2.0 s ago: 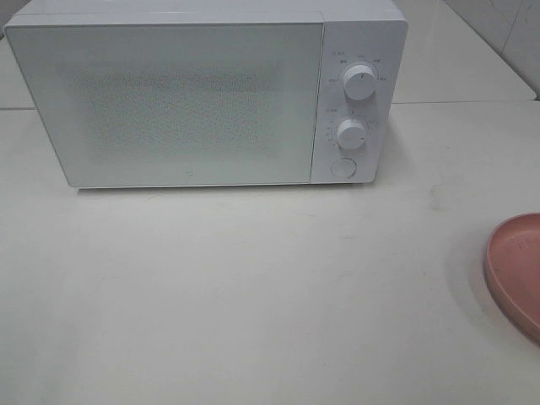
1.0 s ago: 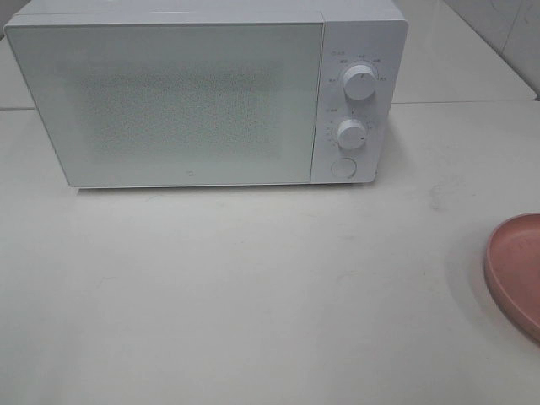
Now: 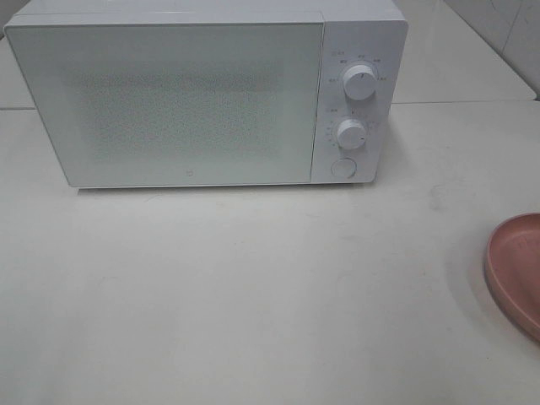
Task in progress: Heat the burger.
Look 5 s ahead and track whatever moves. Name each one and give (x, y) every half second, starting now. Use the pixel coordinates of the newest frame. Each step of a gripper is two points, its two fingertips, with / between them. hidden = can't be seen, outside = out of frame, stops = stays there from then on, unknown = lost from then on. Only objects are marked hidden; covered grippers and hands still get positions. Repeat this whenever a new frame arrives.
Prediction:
black robot gripper: outside outside outside outside (408, 141)/(415, 139) (368, 195)/(374, 194) (375, 182)/(381, 181) (385, 186)/(387, 193) (390, 194)/(391, 200) (390, 182)/(391, 188) (372, 170)/(372, 176)

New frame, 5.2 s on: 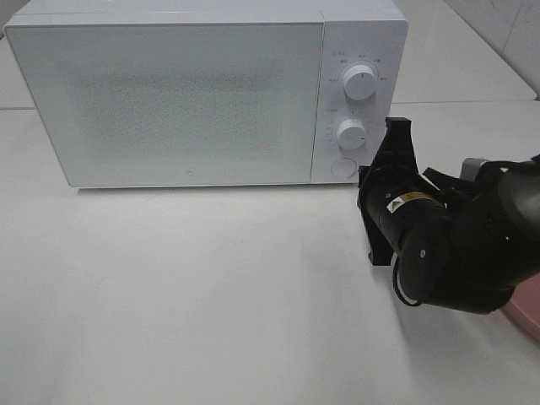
white microwave door: (177, 103) (177, 103) (177, 103) (177, 103) (177, 103) (153, 140) (125, 173) (110, 181) stops
black robot gripper: (361, 169)/(361, 175) (355, 168)/(355, 173) (348, 167)/(348, 172) (343, 166)/(343, 171) (340, 164)/(340, 169) (339, 164)/(339, 169) (339, 164)/(339, 169) (342, 166)/(342, 171) (340, 178)/(341, 184) (351, 196)/(354, 201) (390, 226)/(397, 227)

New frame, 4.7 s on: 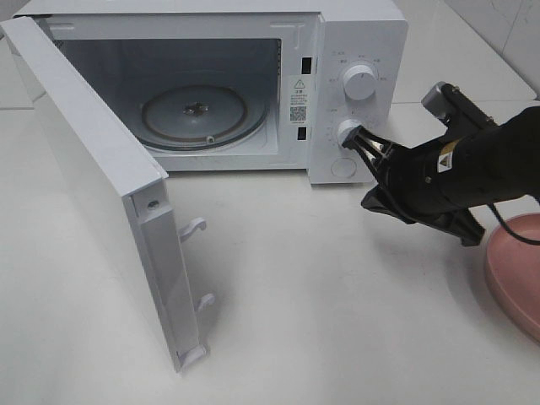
pink plate: (533, 278) (533, 278) (533, 278) (533, 278) (533, 278) (533, 278) (535, 278) (537, 277) (538, 273) (538, 267) (538, 266)
black robot gripper: (363, 202)/(366, 207) (408, 241)/(418, 240) (420, 262)/(480, 251) (450, 255)/(532, 241) (458, 264)/(538, 255) (458, 280)/(533, 272) (477, 287)/(519, 279) (495, 289)/(513, 280) (505, 288)/(521, 277) (499, 287)/(512, 273) (510, 300)/(518, 289)

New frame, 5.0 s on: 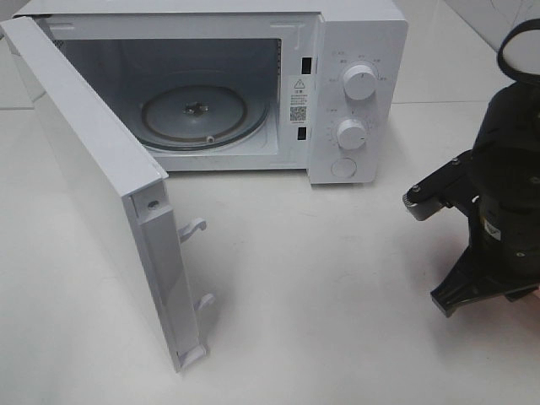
pink plate: (538, 266) (526, 254) (512, 242) (475, 249) (436, 247) (401, 250) (350, 237) (326, 220) (312, 221) (295, 202) (264, 189)
burger: hidden hidden (538, 207) (499, 209) (441, 198) (393, 193) (335, 180) (307, 166) (292, 168) (276, 151) (244, 141)
black robot gripper: (510, 300)/(518, 289) (503, 301)/(508, 290) (495, 302)/(498, 291) (482, 321)/(483, 309) (458, 323)/(458, 311) (438, 321)/(437, 309) (406, 294)/(404, 283) (392, 266)/(390, 256) (386, 261)/(386, 251) (370, 235)/(370, 224) (331, 212)/(331, 202)

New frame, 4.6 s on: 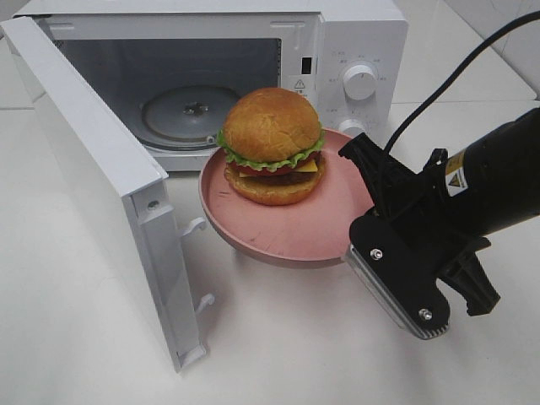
pink plate: (292, 197) (256, 187) (221, 177) (192, 159) (182, 143) (172, 127) (162, 115) (164, 106) (168, 101) (172, 98) (177, 106)
burger: (273, 146) (237, 140) (202, 134) (172, 123) (163, 110) (155, 96) (148, 82) (153, 74) (160, 70) (168, 69) (173, 75)
black robot gripper: (366, 228)/(366, 218) (323, 208)/(323, 198) (279, 187)/(279, 178) (246, 165)/(246, 156) (228, 149)/(228, 140) (211, 135)/(211, 127) (197, 124)/(197, 116) (193, 118)/(193, 110) (192, 114)/(192, 106) (193, 111)/(193, 103) (207, 150)/(200, 96)

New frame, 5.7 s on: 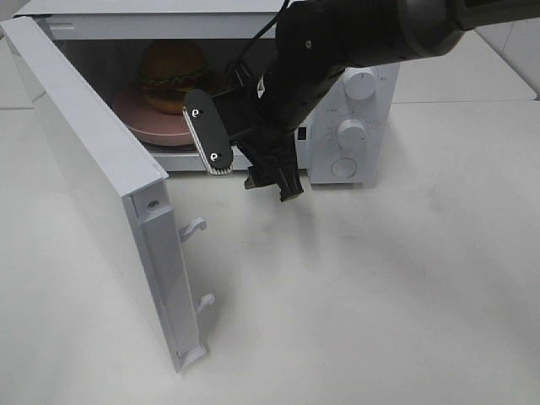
black robot gripper: (247, 186)/(235, 105) (283, 193)/(271, 111) (319, 200)/(315, 119) (366, 205)/(384, 142) (449, 224)/(479, 188) (516, 252)/(538, 224) outside outside outside outside outside

